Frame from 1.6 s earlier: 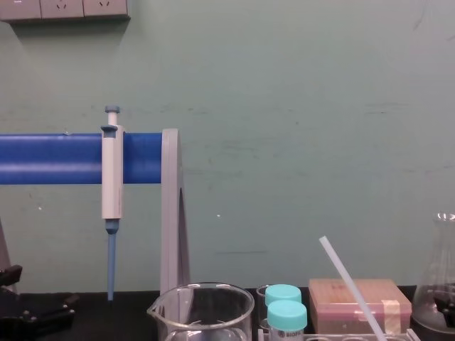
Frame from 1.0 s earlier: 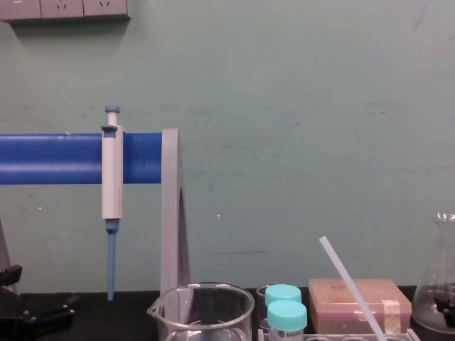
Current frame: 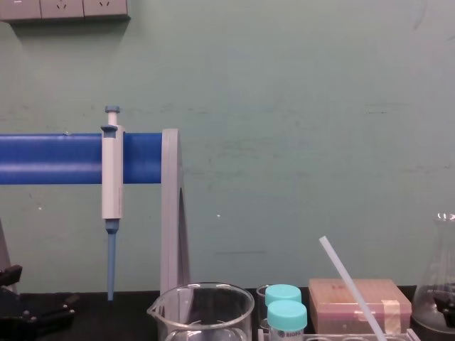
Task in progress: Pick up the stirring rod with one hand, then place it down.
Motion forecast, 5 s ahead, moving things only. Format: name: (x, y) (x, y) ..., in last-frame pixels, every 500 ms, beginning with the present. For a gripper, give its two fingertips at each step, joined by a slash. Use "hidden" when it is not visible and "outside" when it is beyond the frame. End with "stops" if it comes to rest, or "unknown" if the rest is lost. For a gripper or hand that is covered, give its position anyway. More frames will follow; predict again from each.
white translucent stirring rod: (373, 323) (373, 323) (373, 323) (373, 323) (373, 323) (373, 323) (373, 323) (373, 322) (373, 319) (375, 300) (384, 254)
right black gripper: (437, 303)/(454, 291) (434, 290)/(454, 278) (432, 277)/(454, 264) (384, 253)/(426, 237) (337, 290)/(373, 266) (322, 307)/(355, 280) (325, 303)/(352, 282) (329, 299)/(348, 284) (339, 291)/(344, 287) (344, 267)/(349, 264) (360, 215)/(365, 212)

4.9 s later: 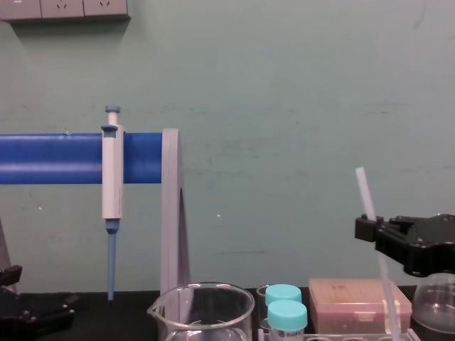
white translucent stirring rod: (382, 266) (388, 203) (393, 140) (394, 119) (392, 125) (390, 127) (388, 130) (385, 132) (385, 133) (385, 152) (387, 188)
right black gripper: (358, 228)/(363, 224) (367, 164)/(374, 162) (377, 101)/(384, 99) (379, 79)/(386, 77) (375, 84)/(383, 83) (374, 86)/(381, 85) (372, 90)/(379, 88) (369, 91)/(376, 90) (368, 93)/(375, 91) (367, 109)/(373, 107) (368, 142)/(374, 139)

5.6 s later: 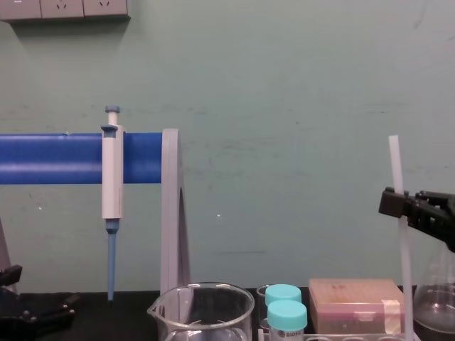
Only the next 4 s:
white translucent stirring rod: (405, 254) (392, 278) (390, 297) (389, 317) (380, 322) (373, 322) stops
right black gripper: (382, 202)/(387, 198) (369, 228)/(375, 224) (366, 250)/(371, 246) (363, 273)/(368, 268) (355, 281)/(367, 267) (367, 272)/(393, 252) (403, 262)/(447, 248) (426, 321)/(454, 306) (425, 318)/(454, 305)

